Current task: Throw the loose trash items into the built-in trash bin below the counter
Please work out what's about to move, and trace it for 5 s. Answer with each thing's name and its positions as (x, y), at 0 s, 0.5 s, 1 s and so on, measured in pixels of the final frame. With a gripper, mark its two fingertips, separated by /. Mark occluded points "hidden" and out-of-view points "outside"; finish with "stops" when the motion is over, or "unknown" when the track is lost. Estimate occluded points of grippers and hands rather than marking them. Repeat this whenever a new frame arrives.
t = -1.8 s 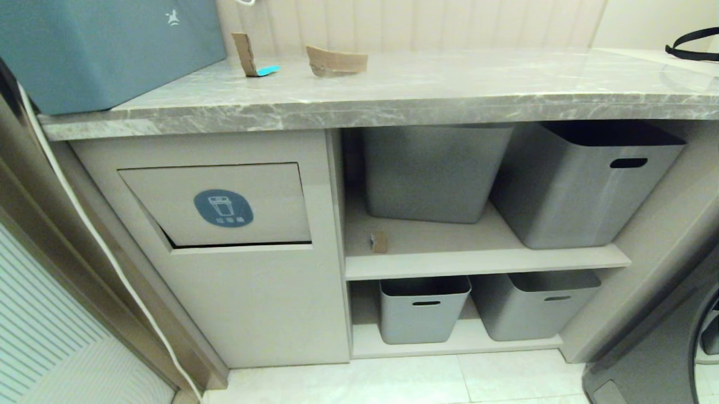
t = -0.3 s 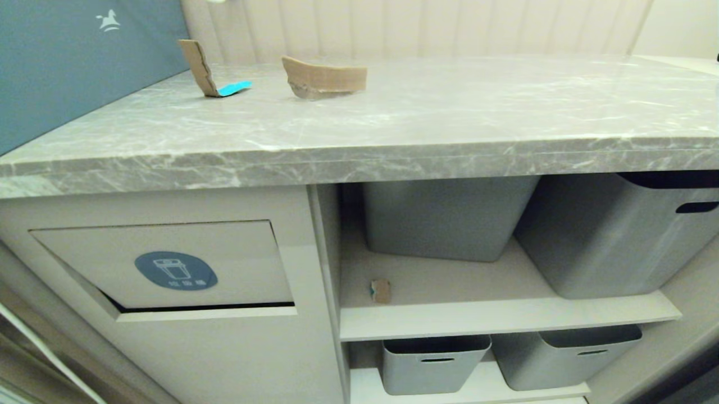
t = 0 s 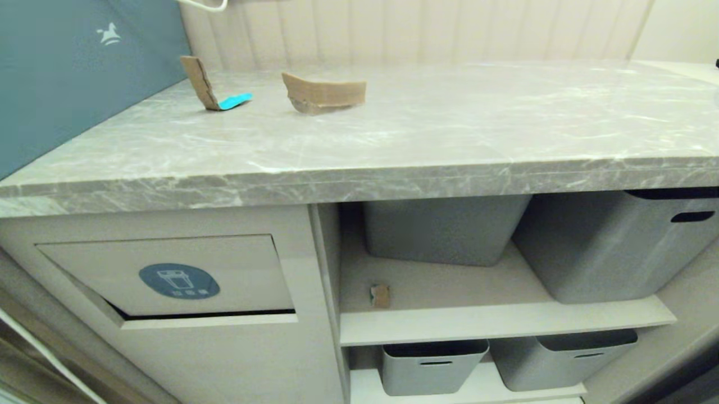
cardboard scrap with blue tape: (210, 89) (233, 146) (250, 190) (262, 224) (266, 236) (267, 241) stops
plain bent cardboard strip: (324, 93) (330, 150) (335, 197) (339, 230) (340, 242) stops
trash bin flap with blue logo: (178, 278) (200, 309) (217, 334) (231, 353) (236, 360) stops
robot's left gripper: outside outside outside outside outside (14, 194)/(16, 195) (235, 162)/(245, 164) (231, 183)/(272, 191) (236, 210)/(286, 217) (231, 239)/(286, 231) (241, 237)/(292, 220)

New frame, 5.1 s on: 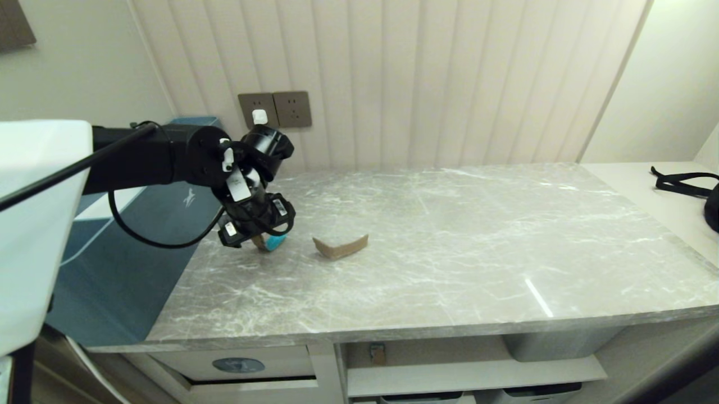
cardboard scrap with blue tape: (267, 241) (267, 241) (267, 241) (273, 240) (276, 235) (257, 180) (111, 190) (71, 339) hidden hidden hidden
plain bent cardboard strip: (340, 248) (340, 248) (340, 248) (340, 248) (340, 248) (340, 248) (340, 248) (340, 248) (340, 248) (339, 235) (337, 212)
trash bin flap with blue logo: (238, 364) (238, 364) (238, 364) (238, 364) (238, 364) (238, 364) (238, 364) (238, 364) (238, 364) (233, 356) (224, 343)
robot's left gripper: (241, 239)/(291, 219) (238, 241)/(287, 219) (246, 238)/(283, 221) (266, 234)/(267, 234) (266, 227)/(268, 227) (254, 169)/(256, 169) (79, 174)/(81, 174) (21, 348)/(23, 348) outside stops

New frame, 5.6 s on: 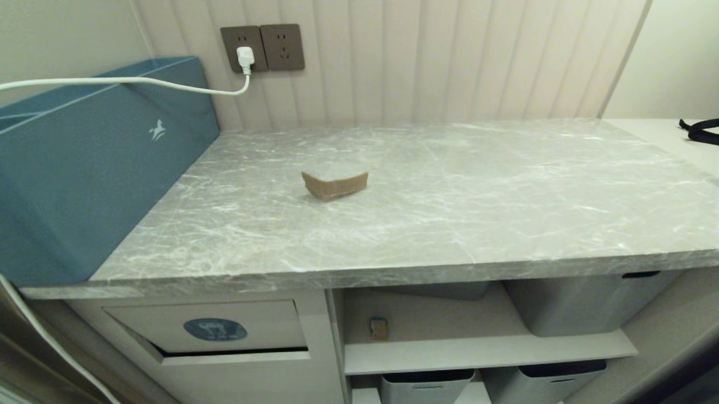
cardboard scrap with blue tape: hidden hidden (105, 403) (103, 403) (145, 360) (197, 323) (226, 294) (227, 282) (246, 283) hidden hidden
plain bent cardboard strip: (334, 185) (329, 137) (326, 100) (324, 79) stops
trash bin flap with blue logo: (213, 328) (195, 301) (181, 280) (175, 268) (174, 267) (174, 267) (177, 261) (183, 252) (183, 252) (179, 257) (173, 267)
robot's left gripper: outside outside outside outside (89, 363)/(91, 363) (181, 317)/(182, 317) (204, 295)/(205, 295) (216, 277)/(218, 277) (206, 275)/(229, 277) (197, 278)/(235, 281) (180, 298)/(215, 305)

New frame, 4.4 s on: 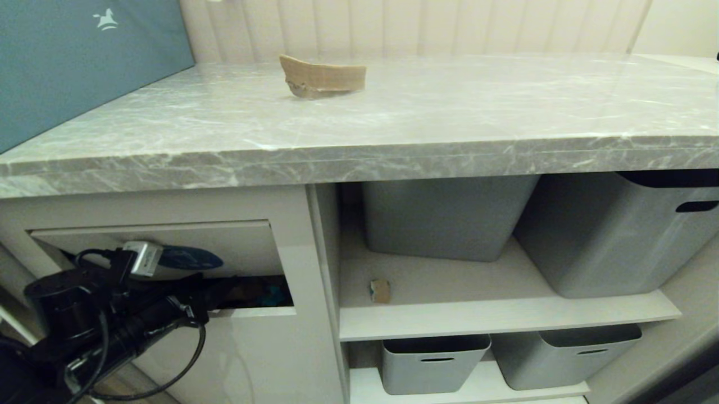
plain bent cardboard strip: (324, 77) (324, 77) (324, 77) (324, 77) (324, 77) (324, 77) (324, 83) (325, 111) (332, 166) (335, 201) (337, 217)
trash bin flap with blue logo: (181, 254) (173, 267) (174, 265) (174, 267) (174, 267) (174, 267) (175, 271) (184, 288) (205, 317) (218, 336) (226, 346)
robot's left gripper: (199, 274)/(235, 278) (181, 297)/(223, 303) (174, 300)/(175, 300) (107, 206)/(108, 208) outside outside outside outside (287, 61)/(289, 61) (307, 126)/(308, 126) (311, 151)/(335, 157)

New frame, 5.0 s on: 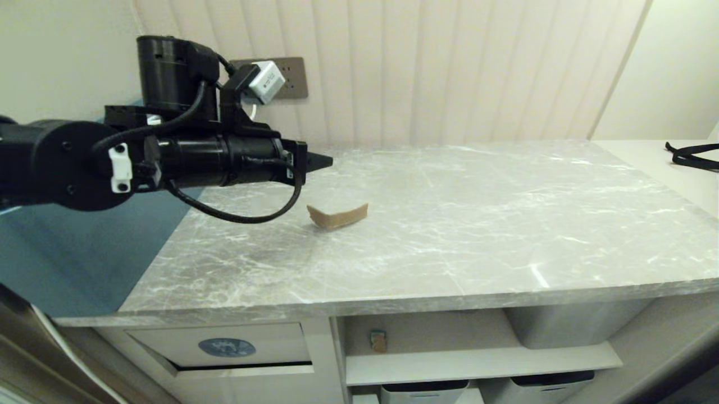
plain bent cardboard strip: (337, 217) (337, 217) (337, 217) (337, 217) (332, 209) (299, 172) (219, 164) (169, 198) (139, 228) (71, 162) (25, 107)
trash bin flap with blue logo: (226, 346) (226, 346) (226, 346) (226, 346) (226, 346) (226, 346) (226, 346) (217, 334) (203, 312) (185, 284) (174, 267)
robot's left gripper: (311, 151)/(335, 157) (319, 171)/(350, 197) (325, 187)/(358, 216) (330, 200)/(356, 223) (342, 208)/(344, 209) (326, 168)/(328, 169) (218, 156)/(219, 156) (173, 179)/(175, 179) (157, 237)/(159, 237) (130, 219)/(132, 219) outside

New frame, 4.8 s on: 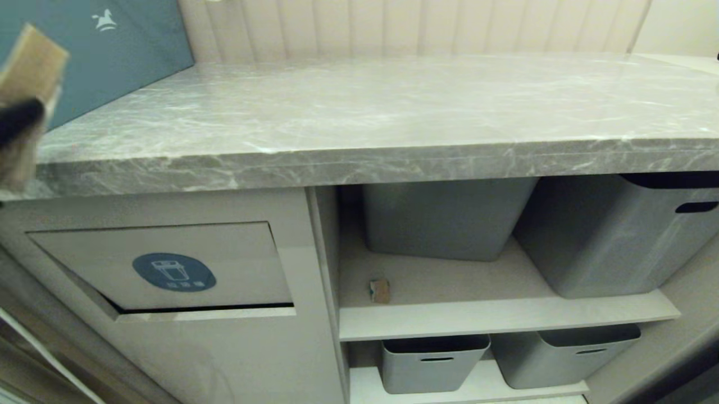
plain bent cardboard strip: (25, 107) hidden hidden (151, 377) (192, 322) (221, 284) (228, 279) (233, 276) (243, 293) hidden hidden
trash bin flap with blue logo: (174, 267) (174, 267) (174, 267) (174, 267) (177, 257) (181, 238) (181, 228) (181, 229) (182, 237) (177, 252) (172, 268)
robot's left gripper: (45, 110)/(48, 110) outside (78, 357)/(81, 358) (151, 390)/(152, 391) (204, 304)/(206, 305) (225, 286)/(226, 287) (230, 278)/(232, 279) (235, 276)/(236, 276) (231, 278)/(242, 280) (220, 275)/(250, 281) (190, 304)/(233, 315)

